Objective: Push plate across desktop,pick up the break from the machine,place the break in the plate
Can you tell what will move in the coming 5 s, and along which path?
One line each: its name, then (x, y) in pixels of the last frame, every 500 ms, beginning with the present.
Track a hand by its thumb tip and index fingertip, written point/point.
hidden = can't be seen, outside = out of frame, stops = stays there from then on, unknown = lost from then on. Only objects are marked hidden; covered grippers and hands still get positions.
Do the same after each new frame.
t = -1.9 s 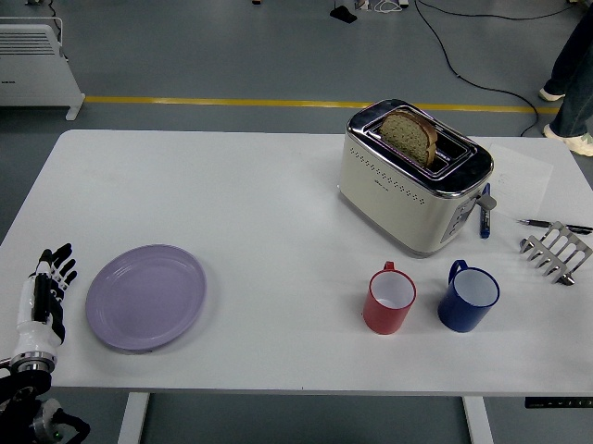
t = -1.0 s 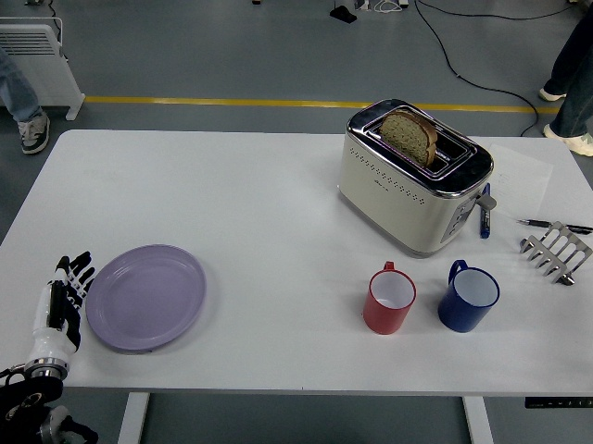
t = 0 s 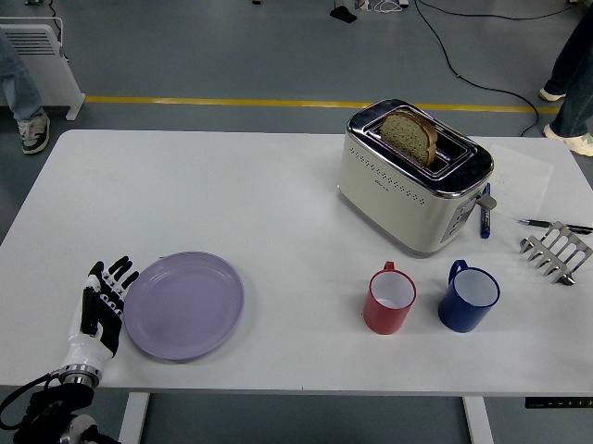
purple plate: (183, 306) (206, 313) (223, 318) (234, 322) (244, 325) (249, 328) (253, 329) (255, 329) stops
left robot hand: (100, 263)/(126, 257) (117, 263)/(145, 256) (129, 261)/(159, 254) (142, 258)/(173, 251) (156, 256)/(186, 250) (162, 258)/(193, 253) (165, 256)/(196, 250) (167, 252)/(198, 247) (170, 248)/(202, 243) (121, 225)/(154, 218) (35, 201)/(71, 188)

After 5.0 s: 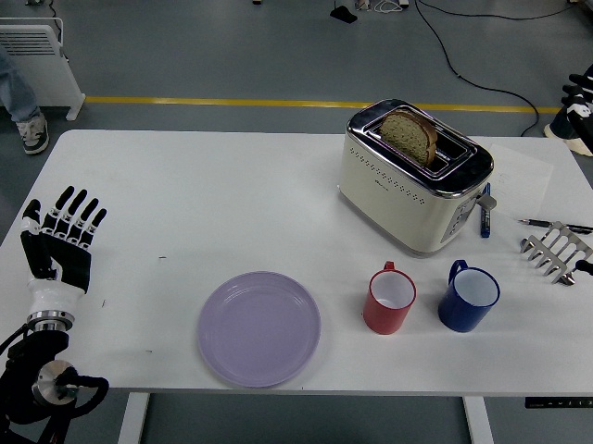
slice of bread: (407, 149) (407, 149) (407, 149) (407, 149) (407, 149) (407, 149) (406, 151) (404, 150) (387, 97) (348, 65) (275, 218)
left robot hand: (35, 201)/(71, 188) (23, 214)/(60, 199) (29, 214)/(64, 200) (36, 215)/(71, 201) (53, 216)/(87, 204) (49, 218)/(83, 205) (49, 220)/(83, 208) (49, 222)/(83, 209) (46, 219)/(80, 206) stops
right robot hand: (569, 114)/(571, 77) (426, 99)/(438, 55) (385, 128)/(382, 63) (380, 139)/(376, 83) (399, 136)/(400, 91) (392, 140)/(394, 102) (396, 138)/(398, 110) (393, 131)/(394, 108) (369, 74)/(370, 49) (330, 37)/(332, 12) (259, 189)/(261, 166)

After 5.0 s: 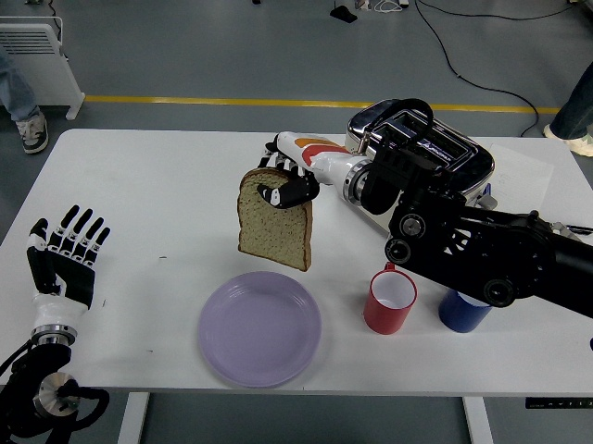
slice of bread: (275, 218) (258, 299) (271, 306) (270, 305) (268, 310) stops
left robot hand: (44, 219)/(76, 206) (45, 222)/(79, 208) (48, 224)/(80, 211) (47, 225)/(79, 212) (43, 223)/(77, 210) (37, 220)/(70, 206) (26, 219)/(58, 204) (10, 223)/(42, 207) (1, 227)/(28, 210) (0, 226)/(22, 208) (0, 225)/(24, 207)
right robot hand: (259, 189)/(261, 166) (246, 265)/(250, 245) (263, 272)/(266, 253) (258, 272)/(259, 255) (243, 252)/(244, 213) (300, 134)/(293, 94) (465, 38)/(452, 9) (589, 104)/(577, 84) (589, 159)/(574, 144) (586, 163)/(570, 151) (586, 167)/(569, 157)

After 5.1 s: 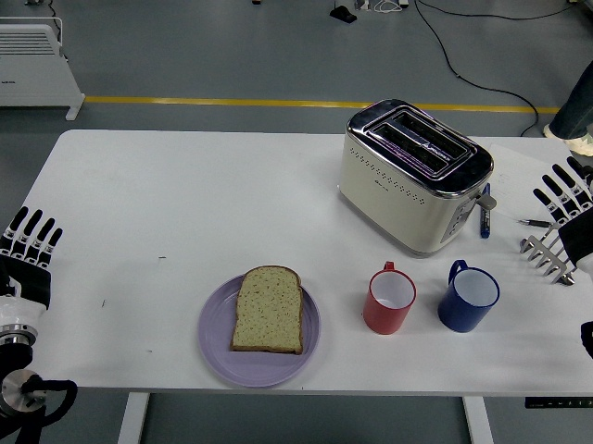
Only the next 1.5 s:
right robot hand: (586, 168)/(569, 158) (587, 169)/(569, 159) (587, 176)/(570, 166) (587, 181)/(570, 171)

